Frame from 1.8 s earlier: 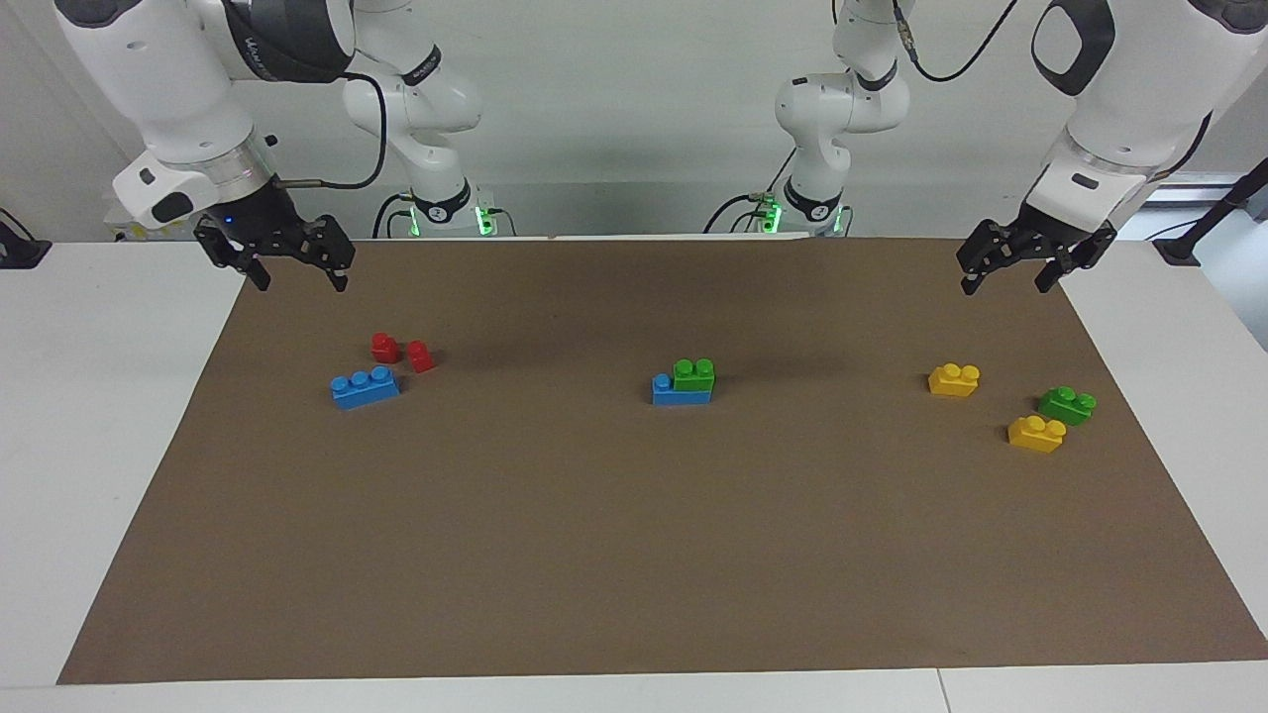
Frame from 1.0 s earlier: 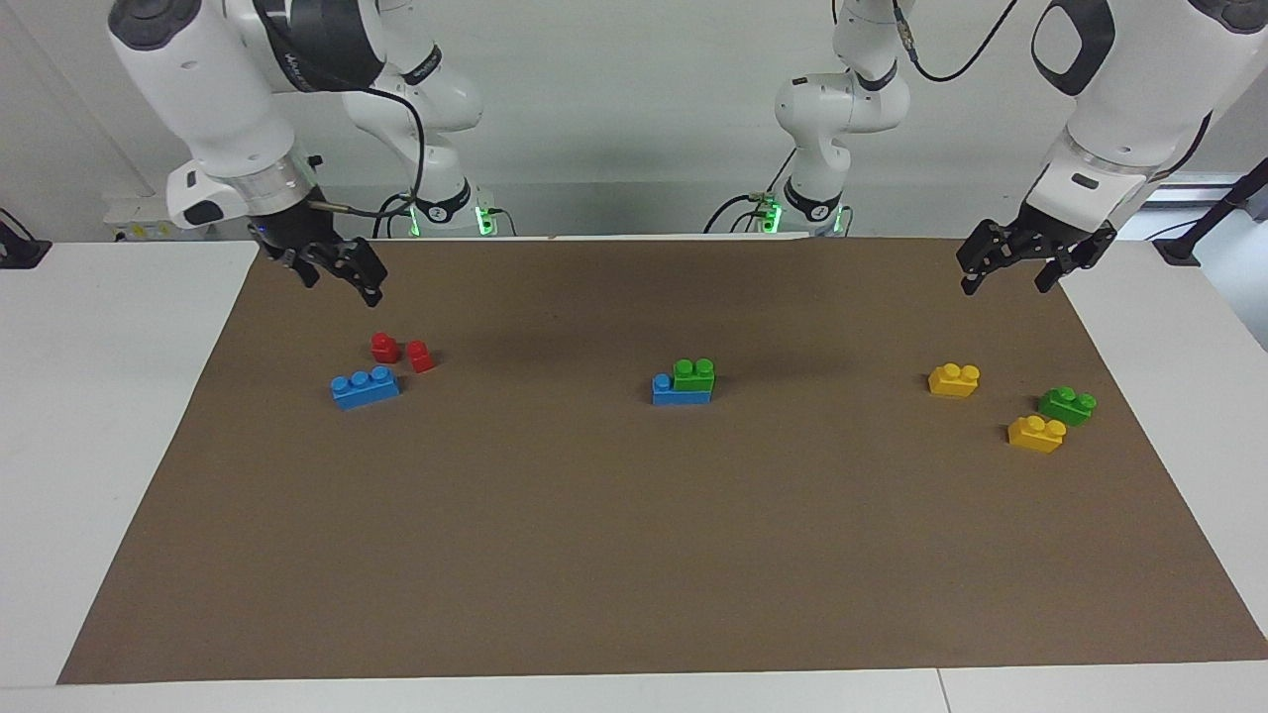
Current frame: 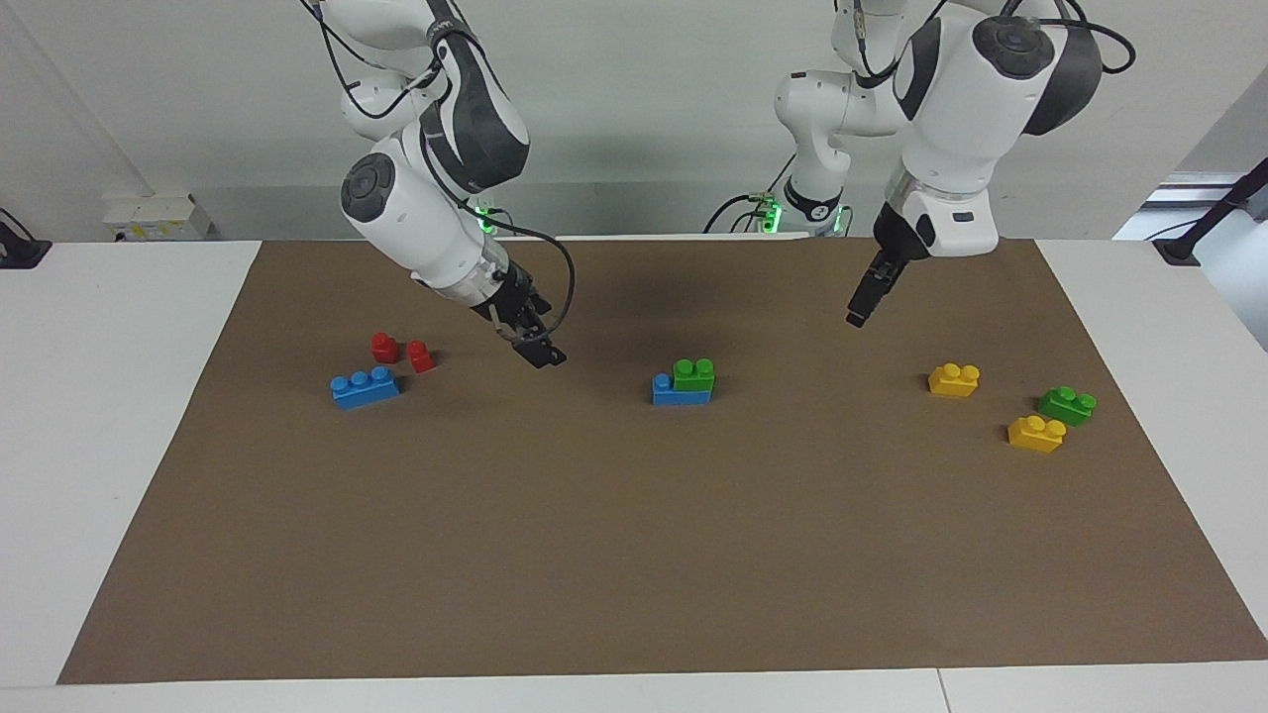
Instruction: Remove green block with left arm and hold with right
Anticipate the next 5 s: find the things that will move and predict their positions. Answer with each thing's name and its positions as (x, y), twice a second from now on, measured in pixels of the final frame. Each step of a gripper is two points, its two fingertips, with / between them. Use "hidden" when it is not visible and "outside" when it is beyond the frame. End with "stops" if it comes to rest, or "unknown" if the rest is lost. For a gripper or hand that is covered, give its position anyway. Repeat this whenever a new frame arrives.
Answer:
green block: (693, 374) (693, 374) (693, 374) (693, 374) (693, 374) (693, 374) (692, 369) (690, 368) (688, 371) (710, 367) (799, 369)
long blue block: (682, 390) (682, 390) (682, 390) (682, 390) (682, 390) (682, 390) (681, 385) (678, 383) (678, 388) (667, 386) (588, 386)
robot's left gripper: (863, 323)/(891, 284) (787, 325)/(791, 281) (713, 343)/(707, 300) (702, 373)/(689, 330) (708, 383)/(694, 341) (716, 393)/(700, 351) (715, 399)/(700, 358) (716, 400)/(701, 360) (704, 388)/(699, 372) (728, 377)/(721, 361) (821, 379)/(815, 362)
robot's right gripper: (545, 312)/(560, 358) (607, 332)/(614, 378) (626, 347)/(629, 392) (640, 360)/(642, 403) (650, 364)/(652, 406) (658, 363)/(661, 404) (661, 377)/(663, 398) (661, 381)/(663, 396) (658, 389)/(659, 404) (661, 386)/(663, 400) (628, 385)/(630, 402)

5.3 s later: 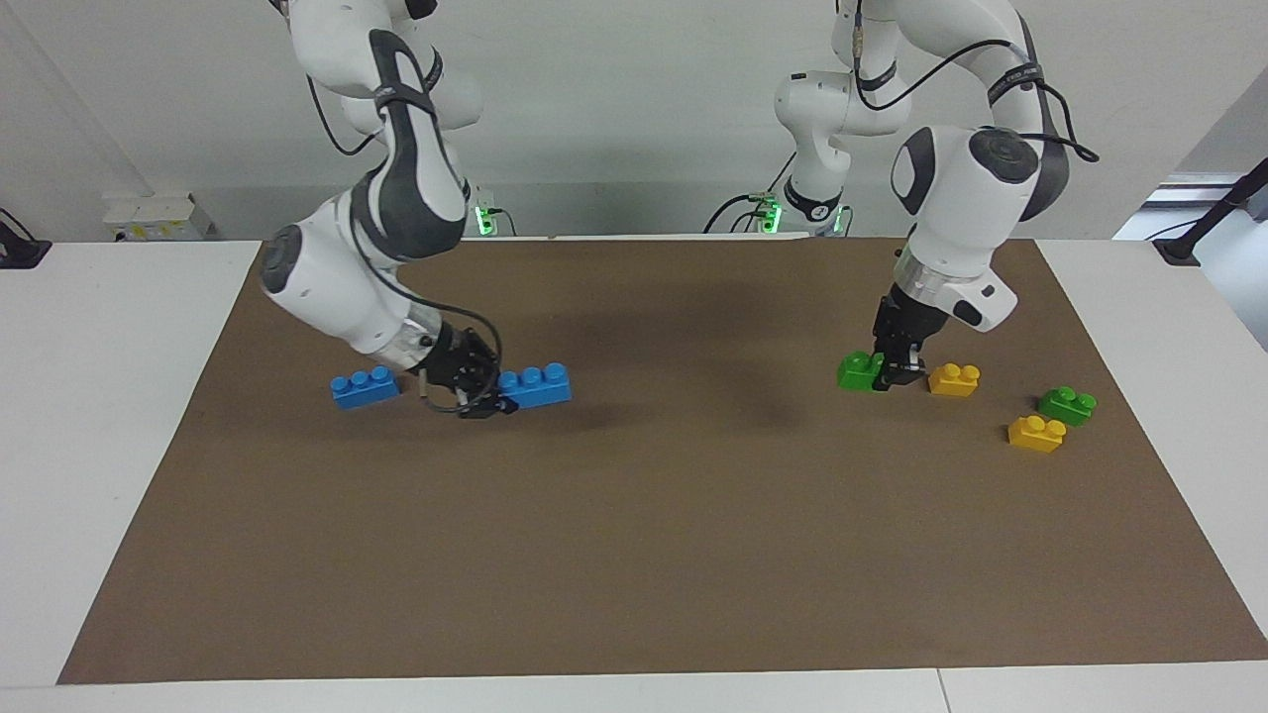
green block: (860, 370) (913, 392) (927, 422) (925, 440) (935, 447) stops
long blue block: (535, 386) (421, 407) (414, 420) (417, 427) stops
robot's left gripper: (882, 389)/(877, 371) (934, 411)/(930, 394) (947, 441)/(945, 424) (945, 458)/(943, 441) (955, 468)/(952, 445) (971, 480)/(974, 437) (980, 423)/(1013, 392) (989, 341)/(1046, 327) (988, 271)/(1054, 265) (985, 264)/(1052, 258) (981, 261)/(1048, 255)
robot's right gripper: (512, 390)/(514, 409) (400, 412)/(400, 430) (398, 426)/(399, 443) (400, 432)/(401, 449) (403, 412)/(405, 449) (364, 355)/(378, 396) (312, 279)/(363, 292) (270, 277)/(342, 273) stops

